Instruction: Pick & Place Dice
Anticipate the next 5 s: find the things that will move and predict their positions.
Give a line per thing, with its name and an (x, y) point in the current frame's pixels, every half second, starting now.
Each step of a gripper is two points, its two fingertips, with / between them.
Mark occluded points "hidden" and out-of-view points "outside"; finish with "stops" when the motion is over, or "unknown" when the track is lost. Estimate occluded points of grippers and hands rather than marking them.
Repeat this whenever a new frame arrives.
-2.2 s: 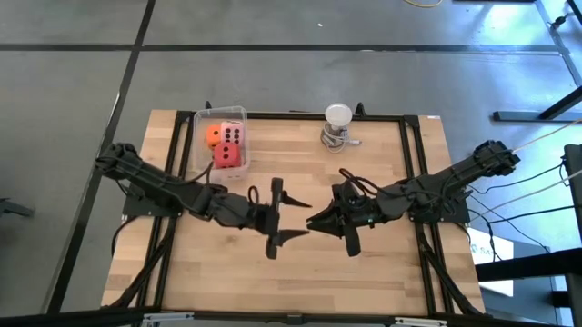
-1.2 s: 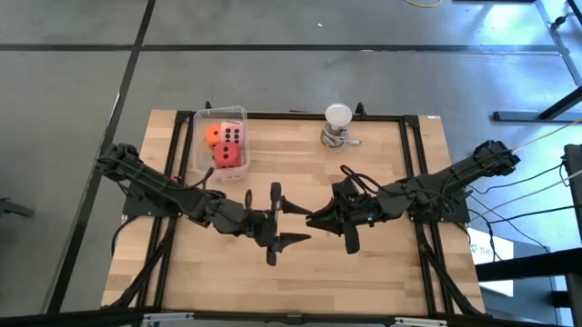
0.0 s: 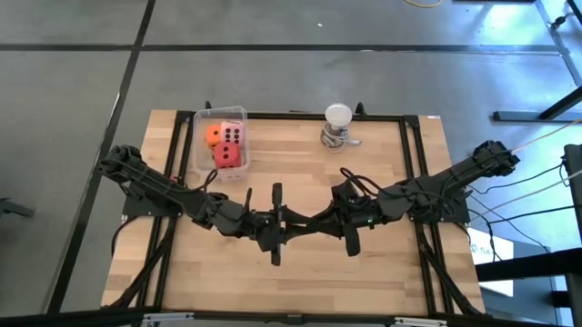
robot's left gripper: (314, 226)/(314, 228) (314, 228)/(314, 230) (313, 217)/(313, 220) (263, 160)/(264, 162) (209, 121)/(211, 122) (204, 130)/(205, 131) (205, 138)/(206, 139) (205, 138)/(206, 140) (207, 140)/(212, 147) (216, 139)/(222, 147) (245, 152)/(244, 163)
robot's right gripper: (306, 223)/(306, 220) (306, 226)/(304, 214) (306, 227)/(304, 213) (307, 230)/(305, 216) (311, 239)/(308, 225) (315, 246)/(310, 231) (316, 248)/(312, 233) (316, 248)/(312, 233) (316, 248)/(312, 233) (321, 246)/(316, 231) (348, 211)/(345, 194)

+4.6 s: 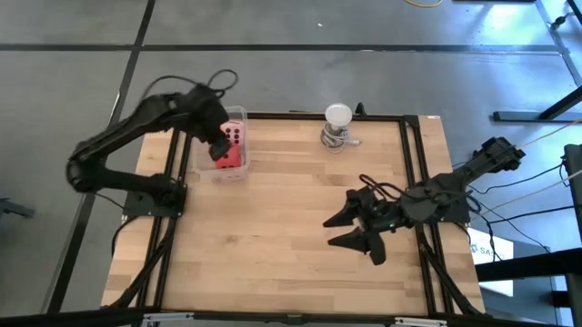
robot's left gripper: (224, 136)/(229, 144) (247, 160)/(245, 172) (243, 180)/(240, 192) (245, 179)/(243, 191) (246, 171)/(246, 182) (242, 163)/(243, 174) (243, 163)/(244, 174) (224, 127)/(234, 134) stops
robot's right gripper: (326, 243)/(321, 227) (354, 205)/(351, 187) (366, 180)/(370, 163) (371, 165)/(375, 148) (356, 158)/(359, 143) (356, 146)/(362, 131) (356, 147)/(362, 132) (356, 147)/(362, 133) (356, 146)/(362, 132) (369, 141)/(376, 129) (380, 169)/(380, 153)

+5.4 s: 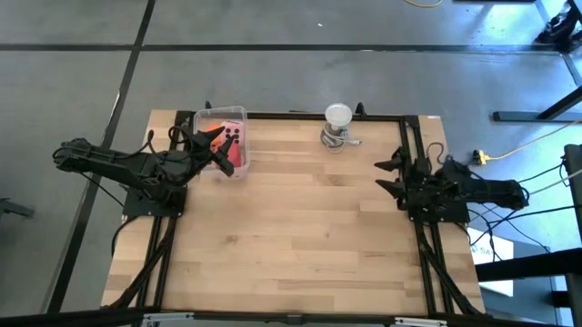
robot's left gripper: (225, 127)/(234, 135) (225, 127)/(234, 135) (225, 127)/(234, 135) (226, 139)/(233, 147) (222, 152)/(225, 160) stops
robot's right gripper: (377, 179)/(376, 163) (365, 190)/(365, 175) stops

